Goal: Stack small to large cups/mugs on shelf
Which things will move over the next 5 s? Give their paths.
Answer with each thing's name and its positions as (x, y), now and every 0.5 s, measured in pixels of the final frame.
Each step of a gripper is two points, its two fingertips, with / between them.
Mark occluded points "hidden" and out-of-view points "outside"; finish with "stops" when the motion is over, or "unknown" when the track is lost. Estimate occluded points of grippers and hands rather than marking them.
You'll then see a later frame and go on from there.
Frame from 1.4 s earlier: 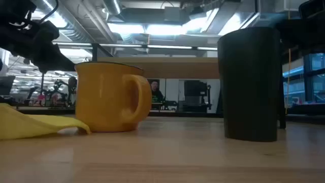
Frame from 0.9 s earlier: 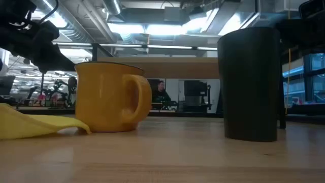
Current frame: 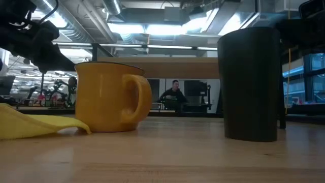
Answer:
robot's left gripper: (78, 70)/(78, 70) (77, 70)/(78, 70) (83, 57)/(83, 57) (86, 30)/(86, 29) outside outside (67, 7)/(66, 6) (62, 22)/(55, 20) (70, 28)/(56, 25) (92, 51)/(79, 49) (80, 63)/(66, 61)

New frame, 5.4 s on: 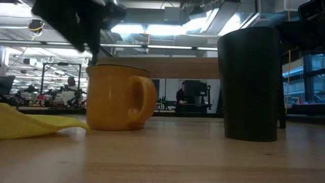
orange mug: (119, 98) (122, 98) (125, 98) (124, 97) (122, 97) (120, 95) (109, 88) (125, 43) (152, 22) (174, 31) (177, 35)
robot's left gripper: (94, 54)/(81, 52) (99, 71)/(88, 71) (102, 82)/(92, 83) (100, 85)/(96, 85) (96, 89)/(94, 89) (99, 82)/(96, 82) (86, 81)/(84, 81) (101, 19)/(100, 19) (140, 5)/(139, 5) (160, 28)/(159, 28) (158, 33)/(157, 33)

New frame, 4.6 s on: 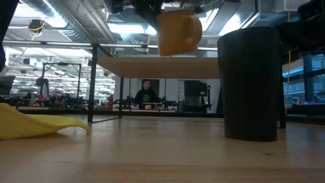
orange mug: (178, 33) (176, 36) (175, 39) stops
robot's left gripper: (159, 30)/(158, 30) (158, 34)/(157, 34) (154, 40)/(153, 40) (155, 41)/(153, 41) (157, 39)/(156, 40) (156, 39)/(154, 39) (156, 36)/(154, 36) (159, 36)/(155, 36) (161, 34)/(155, 35) (154, 12)/(148, 11) (151, 19)/(149, 17)
robot's right gripper: (280, 30)/(275, 33) (280, 30)/(275, 32) (280, 30)/(275, 33) (279, 31)/(275, 33) (279, 31)/(275, 33) (271, 33)/(267, 35) (271, 34)/(267, 35) (271, 34)/(267, 35) (271, 34)/(267, 35) (271, 3)/(268, 6) outside

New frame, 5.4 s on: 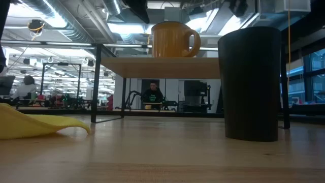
robot's left gripper: (148, 24)/(147, 21) (135, 22)/(134, 19) (140, 39)/(141, 36) (144, 40)/(145, 36) (157, 49)/(158, 45) (161, 47)/(162, 43) (168, 53)/(169, 49) (170, 50)/(171, 47) (169, 51)/(170, 48) (166, 54)/(168, 51) (160, 58)/(161, 55)
robot's right gripper: outside outside (206, 26)/(207, 28) (197, 45)/(197, 45) (195, 38)/(195, 38) (192, 34)/(192, 34) (191, 31)/(191, 31) (187, 30)/(187, 30) (186, 27)/(187, 30) (189, 26)/(190, 30) outside/(201, 3)

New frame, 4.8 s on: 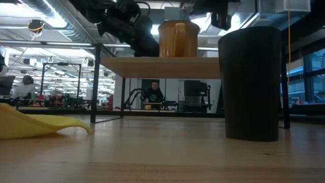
tall black cup: (249, 84) (249, 84) (249, 84) (249, 84) (249, 84) (248, 84) (244, 84) (239, 85) (230, 71) (192, 13) (133, 8)
robot's left gripper: (163, 57)/(164, 53) (144, 52)/(144, 49) (100, 8)/(98, 1) outside outside outside (225, 4)/(216, 2) (233, 35)/(224, 35) (229, 60)/(228, 60) outside outside
robot's right gripper: (193, 13)/(194, 17) outside (263, 3)/(263, 9) outside/(266, 17) outside/(262, 9) outside outside outside outside outside outside

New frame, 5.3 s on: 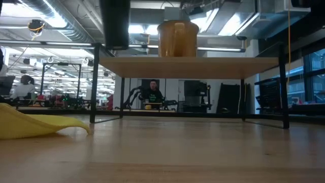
tall black cup: (115, 20) (121, 27) (125, 29) (125, 27) (126, 27) (127, 29) (127, 31) stops
wooden shelf with black metal frame: (189, 76) (182, 76) stops
robot's left gripper: (111, 5)/(111, 5) (118, 13)/(117, 13) (122, 18)/(122, 18) (122, 13)/(122, 13) (119, 12)/(119, 12) (127, 15)/(127, 15) (127, 15)/(127, 15) (127, 18)/(127, 16) (127, 16)/(126, 14) (123, 7)/(122, 4) outside
robot's right gripper: outside outside/(260, 5) outside/(268, 15) outside/(263, 19) outside/(263, 19) outside/(264, 19) outside/(265, 20) outside/(267, 21) (260, 4)/(270, 25) outside/(271, 18) outside

